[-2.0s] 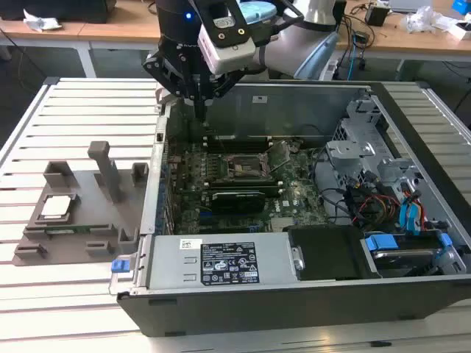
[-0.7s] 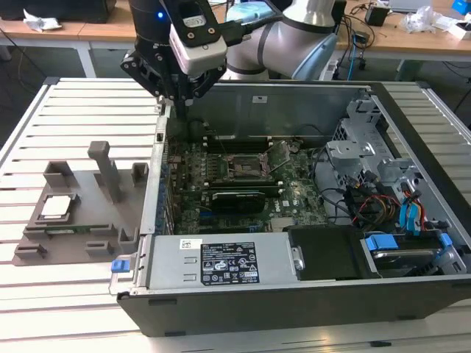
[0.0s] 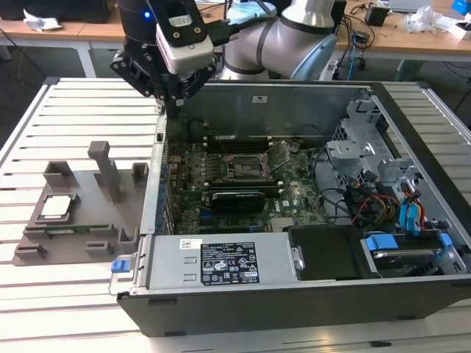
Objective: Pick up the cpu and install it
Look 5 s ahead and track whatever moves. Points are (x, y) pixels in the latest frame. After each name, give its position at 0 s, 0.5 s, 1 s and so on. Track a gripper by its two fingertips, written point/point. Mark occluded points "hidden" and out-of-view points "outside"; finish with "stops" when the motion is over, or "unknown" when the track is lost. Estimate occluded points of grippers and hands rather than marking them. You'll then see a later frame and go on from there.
gripper: (173, 119)/(173, 119) (164, 119)/(163, 119) (156, 119)/(156, 119) (148, 119)/(148, 119) (142, 119)/(141, 119) (135, 119)/(134, 119) (127, 119)/(126, 119) (118, 119)/(118, 119) (111, 119)/(111, 119) (103, 119)/(103, 119) (93, 120)/(93, 119)

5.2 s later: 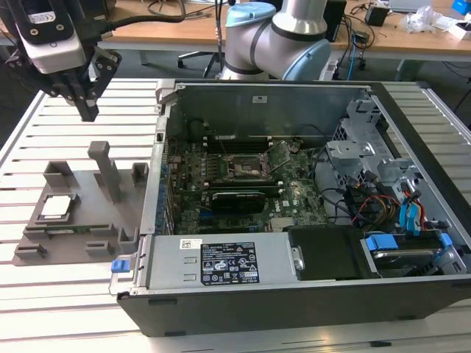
gripper: (91, 120)/(90, 120) (83, 120)/(82, 120) (76, 120)/(76, 120) (70, 120)/(69, 120) (62, 120)/(61, 120) (55, 120)/(54, 120) (46, 120)/(45, 120) (40, 120)/(39, 120) (32, 120)/(32, 120) (23, 120)/(23, 120) (15, 120)/(15, 120)

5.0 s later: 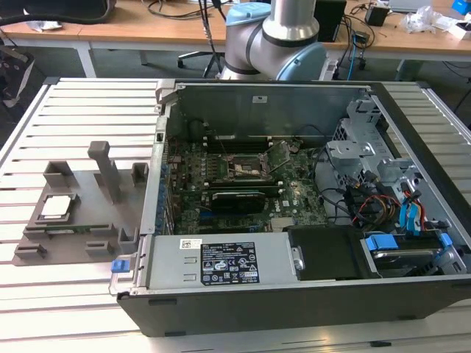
gripper: (15, 120)/(15, 120) (4, 120)/(3, 120) outside outside outside outside outside outside (8, 118)/outside stops

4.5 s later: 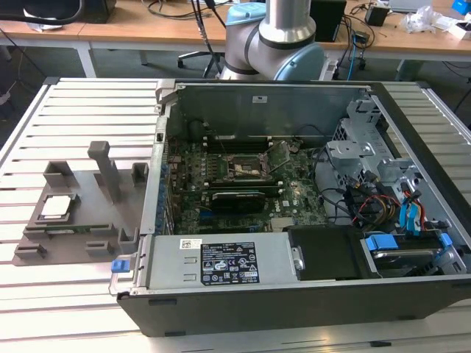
gripper: (8, 118)/outside (8, 118)/outside (9, 119)/outside (11, 122)/outside (12, 124)/outside (13, 125)/outside (14, 127)/outside (15, 129)/outside (16, 130)/outside stops

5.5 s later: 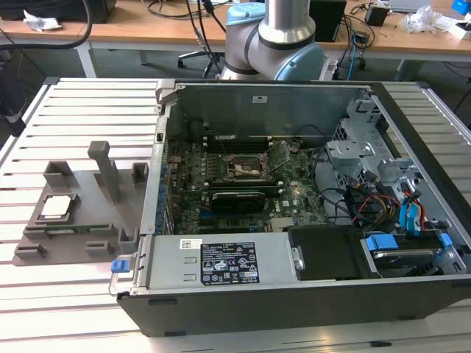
gripper: (19, 134)/outside (20, 136)/outside (21, 137)/outside (22, 138)/outside (22, 139)/outside (23, 140)/outside (24, 142)/outside (25, 144)/outside (26, 145)/outside stops

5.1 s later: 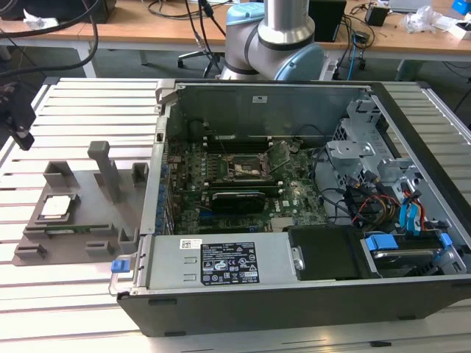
gripper: (28, 148)/outside (29, 149)/outside (30, 150)/outside (31, 152)/outside (32, 153)/outside (33, 156)/outside (36, 159)/outside (37, 159)/outside (37, 160)/outside stops

